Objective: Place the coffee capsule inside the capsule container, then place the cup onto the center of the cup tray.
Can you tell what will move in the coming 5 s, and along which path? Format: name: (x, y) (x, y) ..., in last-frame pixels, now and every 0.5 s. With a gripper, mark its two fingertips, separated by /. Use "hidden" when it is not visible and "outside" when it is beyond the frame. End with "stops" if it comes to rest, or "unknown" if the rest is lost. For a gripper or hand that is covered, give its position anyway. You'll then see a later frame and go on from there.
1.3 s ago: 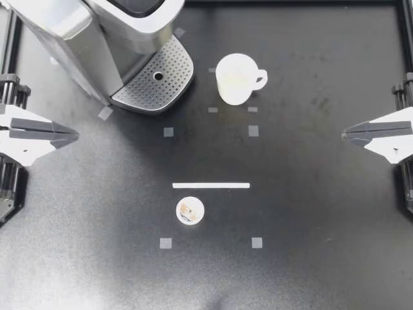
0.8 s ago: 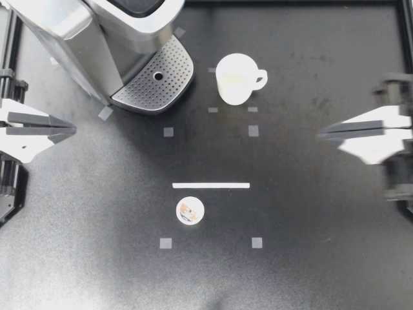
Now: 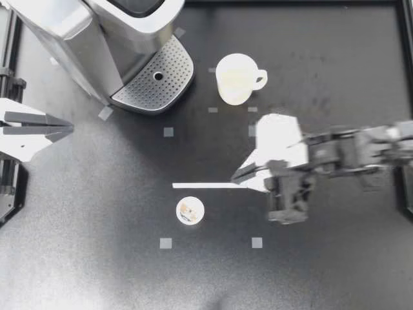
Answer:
coffee capsule: (190, 211) (190, 211) (190, 211) (190, 211) (190, 211) (190, 211) (197, 207) (210, 201) (222, 194) (255, 180) (263, 176)
robot's left gripper: (69, 128)/(68, 133) (70, 130)/(70, 135) (69, 130)/(69, 135) (68, 129)/(68, 134) (68, 129)/(67, 134) (67, 129)/(67, 134) (67, 129)/(67, 134) (89, 119)/(89, 124) (158, 92)/(158, 97) (171, 65)/(172, 69) (166, 53)/(167, 57)
robot's right gripper: (239, 181)/(239, 174) (229, 215)/(229, 167) (219, 225)/(218, 178) (208, 229)/(207, 182) (202, 234)/(200, 188) (193, 235)/(191, 188) (191, 227)/(190, 196) (193, 222)/(193, 190) (226, 206)/(226, 173) (261, 192)/(261, 160) (269, 188)/(269, 156)

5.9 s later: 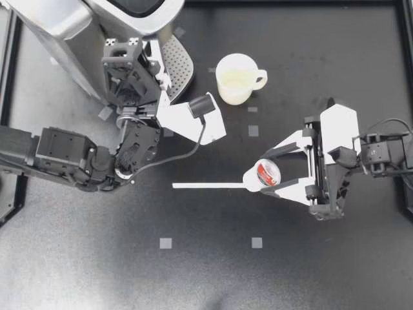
coffee capsule: (261, 176) (261, 175) (260, 175) (260, 175) (259, 174) (258, 174) (249, 149) (232, 101) (213, 59) (190, 29) (173, 10)
silver coffee machine lid: (136, 10) (134, 7) (129, 4) (126, 3) (122, 3) (117, 2) (114, 2) stops
robot's left gripper: (152, 38)/(153, 41) (154, 28)/(155, 31) (135, 0)/(137, 3) outside outside outside outside outside outside outside outside
robot's right gripper: (268, 187)/(268, 155) (268, 187)/(268, 156) (267, 187)/(267, 155) (267, 187)/(267, 155) (266, 186)/(266, 154) (265, 186)/(265, 154) (264, 185)/(264, 153) (249, 165)/(250, 130) (221, 54)/(233, 17) (185, 29)/outside (175, 20)/outside

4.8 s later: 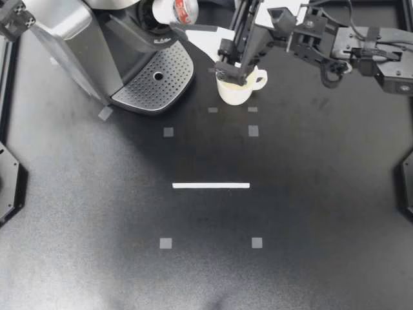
coffee capsule: (175, 10) (169, 11) (163, 12) (160, 13) (158, 14) (157, 13) (152, 10) hidden hidden hidden hidden
silver coffee machine lid: (112, 1) (112, 1) (112, 1) (112, 1) (112, 1) (113, 2) (119, 4) (126, 7) (132, 9) (134, 10) (136, 10)
robot's left gripper: outside outside outside outside outside outside outside outside (137, 1)/(139, 4) (148, 12)/(151, 15) outside
robot's right gripper: (178, 21)/outside (171, 25)/outside (163, 26)/outside (157, 33)/outside (184, 52)/outside (232, 64)/(244, 23) (235, 65)/(246, 24) (248, 65)/(259, 24) (255, 67)/(265, 26) (262, 73)/(272, 32) (268, 77)/(277, 38)

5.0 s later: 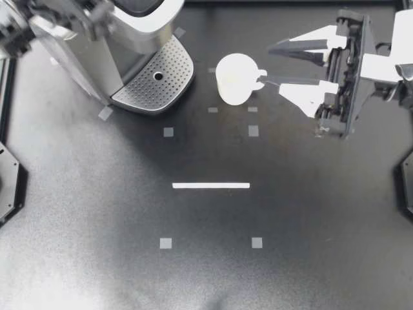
white cup: (237, 79) (237, 79) (237, 79) (237, 79) (237, 79) (237, 79) (237, 79) (234, 78) (216, 72) (197, 66) (181, 62)
robot's right gripper: (268, 77)/(277, 38) (280, 48)/(290, 13) (276, 72)/(276, 43) (265, 82)/(266, 51) (264, 84)/(265, 53) (264, 89)/(265, 59) (262, 91)/(262, 62) (261, 80)/(261, 72) (252, 78)/(252, 73) (220, 70)/(220, 65) (203, 65)/(203, 60)

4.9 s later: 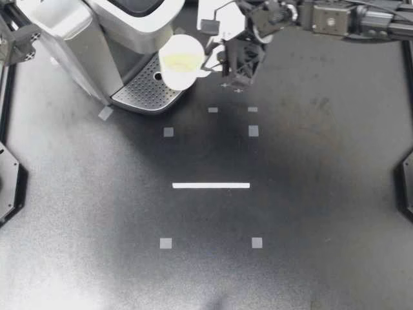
white cup: (183, 62) (176, 63) (171, 63) (166, 62) (161, 62) stops
robot's right gripper: (206, 64)/(206, 59) (199, 65)/(199, 60) (194, 64)/(194, 59) (189, 61)/(189, 56) (187, 64)/(187, 58) (187, 76)/(189, 47) (200, 77)/(202, 47) (226, 82)/(231, 49) (232, 90)/(239, 53) stops

